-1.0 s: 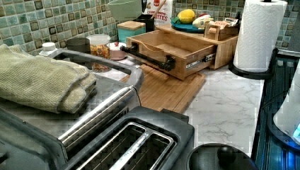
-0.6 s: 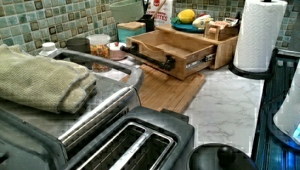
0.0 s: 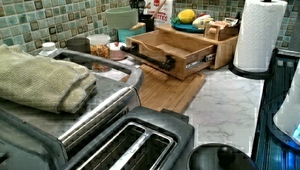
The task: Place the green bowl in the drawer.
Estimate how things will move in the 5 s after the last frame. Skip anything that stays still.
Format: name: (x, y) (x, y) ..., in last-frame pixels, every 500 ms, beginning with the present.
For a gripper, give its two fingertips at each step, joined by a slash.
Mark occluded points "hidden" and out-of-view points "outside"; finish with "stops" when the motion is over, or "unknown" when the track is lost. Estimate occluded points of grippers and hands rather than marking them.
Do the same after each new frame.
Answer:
green bowl: (122, 18) (130, 15) (140, 12) (147, 10) (155, 13) (158, 19) (163, 31) (169, 43) (173, 51) stops
robot gripper: (136, 16)/(139, 17) (142, 15)/(145, 16) (151, 12)/(154, 13) (156, 11)/(159, 12) (163, 15)/(167, 16) (166, 20)/(170, 21) (171, 32)/(174, 34) (176, 45)/(180, 47) (178, 53)/(184, 55) (177, 52)/(187, 55) (175, 52)/(190, 55)

